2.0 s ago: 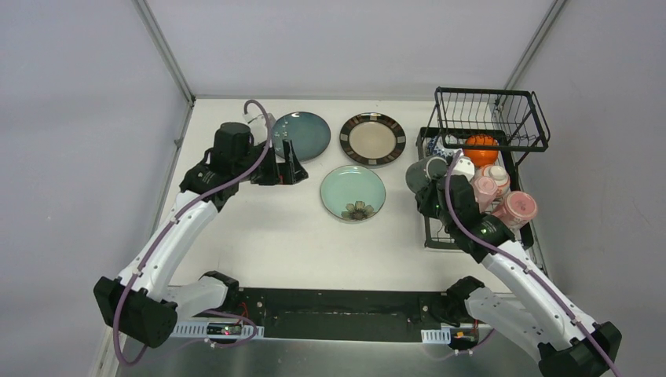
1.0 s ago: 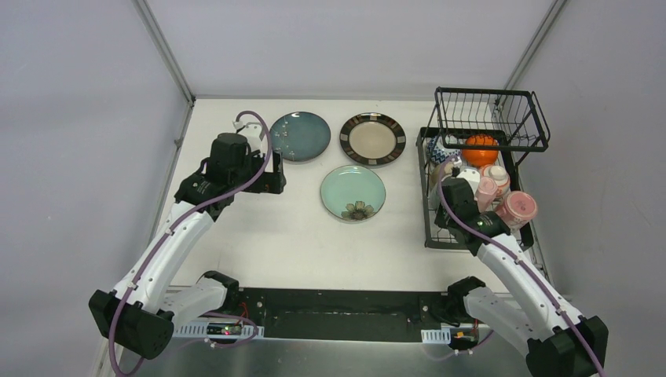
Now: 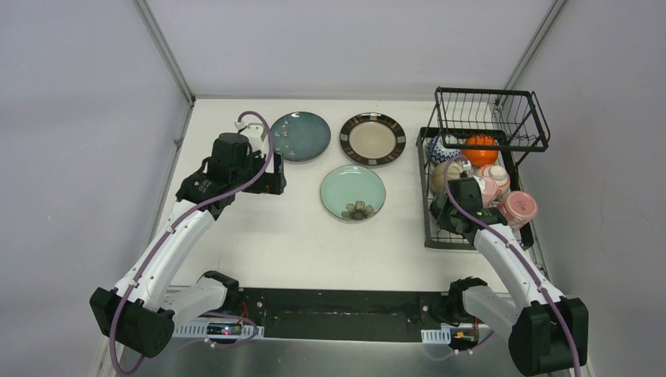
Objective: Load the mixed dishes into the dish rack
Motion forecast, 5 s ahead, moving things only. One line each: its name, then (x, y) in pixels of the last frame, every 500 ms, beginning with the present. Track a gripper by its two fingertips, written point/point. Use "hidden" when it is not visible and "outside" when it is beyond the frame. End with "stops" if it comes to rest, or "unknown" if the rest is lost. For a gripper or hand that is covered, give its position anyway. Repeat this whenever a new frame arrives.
light green flower plate: (353, 193) (353, 193) (353, 193) (353, 193) (353, 193) (353, 193) (353, 193) (354, 193) (353, 194) (348, 198) (340, 208)
left gripper: (286, 183)/(280, 153) (284, 183)/(279, 154) (283, 183)/(278, 155) (288, 184)/(281, 154) (304, 186)/(294, 151) (321, 185)/(306, 152) (329, 186)/(314, 159) (330, 190)/(320, 173) (327, 192)/(323, 187) (322, 192)/(320, 188) (316, 196)/(313, 191)
right gripper: (437, 220)/(445, 209) (436, 221)/(445, 209) (435, 221)/(446, 208) (431, 217)/(446, 199) (418, 208)/(442, 183) (400, 205)/(429, 179) (393, 207)/(422, 180) (391, 207)/(419, 181) (389, 206)/(417, 180) (384, 207)/(411, 180) (373, 200)/(394, 173)

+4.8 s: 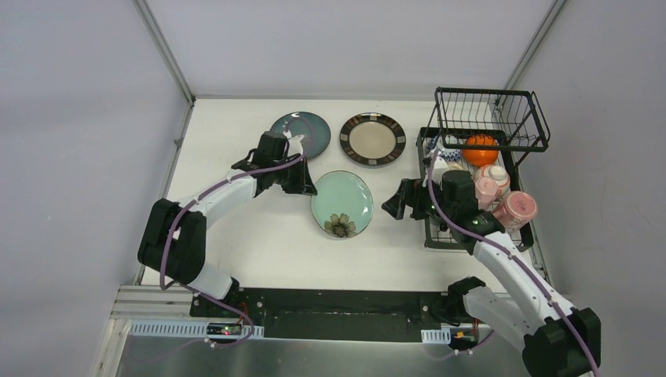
light green flower plate: (342, 204) (336, 212) (333, 217) (333, 219) (332, 221) (333, 212) (337, 192) (356, 148) (401, 91) (462, 67) (497, 76)
left gripper: (317, 194)/(315, 190) (313, 198)/(311, 194) (312, 200)/(310, 196) (313, 199)/(311, 196) (312, 199)/(310, 196) (315, 190)/(300, 171) (301, 187)/(290, 163) (295, 190)/(286, 163) stops
right gripper: (382, 206)/(404, 180) (363, 192)/(383, 165) (345, 194)/(359, 171) (340, 199)/(348, 185) (336, 202)/(339, 196) (339, 194)/(342, 190) (346, 176)/(349, 172) (369, 141)/(372, 137) (416, 103)/(418, 97) (469, 81)/(471, 75) (503, 87)/(506, 82)

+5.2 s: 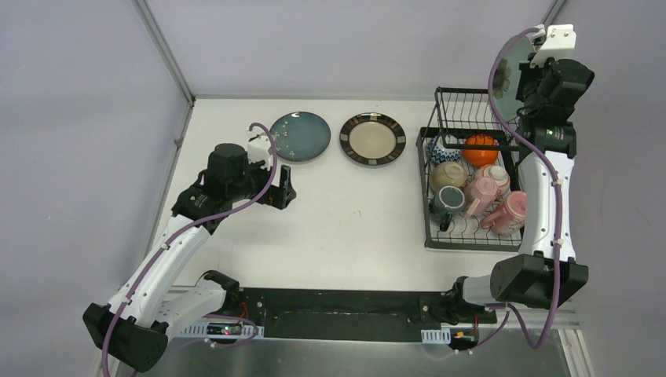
light green flower plate: (511, 79) (513, 88) (530, 93) (528, 96) (523, 103) stops
left gripper: (296, 195)/(287, 166) (297, 195)/(287, 166) (297, 195)/(287, 166) (297, 195)/(287, 166) (297, 195)/(287, 166) (296, 194)/(287, 165) (294, 192)/(285, 163) (287, 182)/(274, 152) (275, 165)/(254, 137) (273, 158)/(265, 143) (274, 157)/(279, 146)
right gripper: (517, 90)/(520, 84) (521, 98)/(524, 93) (539, 103)/(542, 98) (536, 106)/(539, 101) (529, 109)/(538, 95) (519, 100)/(545, 65) (478, 96)/(513, 63) (382, 122)/(407, 96) (342, 170)/(356, 143) (347, 173)/(359, 145) (348, 174)/(360, 146)

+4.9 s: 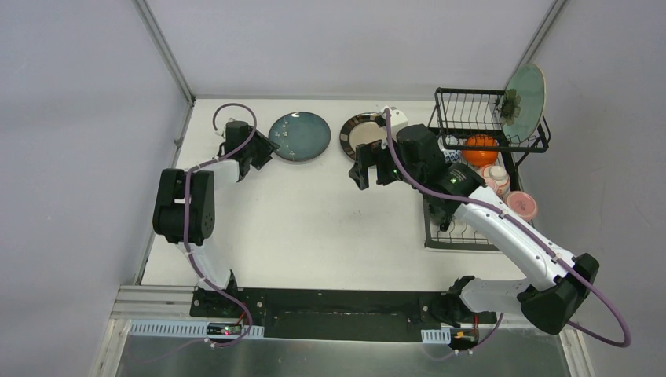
dark teal plate: (300, 136) (300, 136) (299, 137) (297, 143) (292, 165) (288, 181) (288, 184) stops
left gripper: (273, 157)/(279, 146) (278, 155)/(281, 148) (280, 155)/(281, 150) (277, 160)/(278, 157) (273, 183)/(274, 179) (269, 201)/(271, 195) (263, 208)/(274, 193) (259, 203)/(279, 184) (256, 207)/(278, 190) (263, 215)/(281, 199) (264, 214)/(278, 198)
right gripper: (349, 174)/(360, 146) (347, 176)/(359, 147) (346, 179)/(358, 150) (342, 182)/(354, 153) (330, 183)/(343, 152) (314, 182)/(324, 148) (314, 176)/(323, 143) (320, 174)/(330, 141) (315, 177)/(326, 146) (313, 180)/(324, 151) (311, 181)/(318, 166)

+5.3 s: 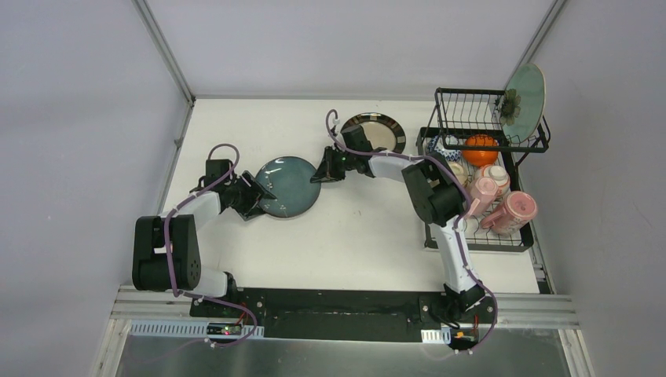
dark teal plate: (287, 186) (294, 185) (309, 170) (321, 147) (366, 108) (437, 59) (490, 54) (509, 67) (517, 85) (524, 85) (528, 85)
left gripper: (264, 212)/(276, 198) (256, 206)/(273, 188) (251, 199)/(271, 181) (257, 195)/(279, 181) (268, 196)/(286, 188) (278, 199)/(290, 197) stops
right gripper: (310, 181)/(314, 176) (317, 178)/(321, 174) (332, 165)/(335, 160) (345, 143)/(349, 139) (391, 111)/(394, 107) (460, 73)/(465, 70) (511, 75)/(515, 71) (529, 91)/(532, 85) (529, 107)/(533, 101) (533, 110)/(537, 104) (537, 110)/(541, 104)

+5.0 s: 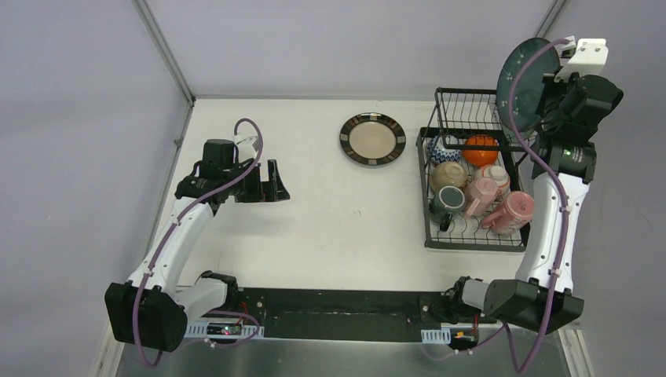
dark teal plate: (529, 85) (523, 91) (507, 94) (509, 93) (509, 95) (508, 99) (510, 100) stops
left gripper: (277, 199)/(289, 197) (277, 200)/(289, 198) (277, 200)/(289, 198) (277, 200)/(289, 198) (277, 200)/(289, 198) (277, 200)/(289, 198) (277, 200)/(289, 198) (277, 200)/(289, 198) (278, 197)/(290, 194) (284, 174)/(298, 168) (290, 153)/(305, 143)
right gripper: (537, 110)/(541, 104) (532, 115)/(536, 108) (514, 115)/(520, 110) (511, 113)/(517, 110) (509, 114)/(515, 111) (507, 117)/(513, 113) (504, 112)/(517, 106) (501, 108)/(522, 98) (490, 110)/(516, 96) (433, 148)/(450, 128) (379, 184)/(388, 158)

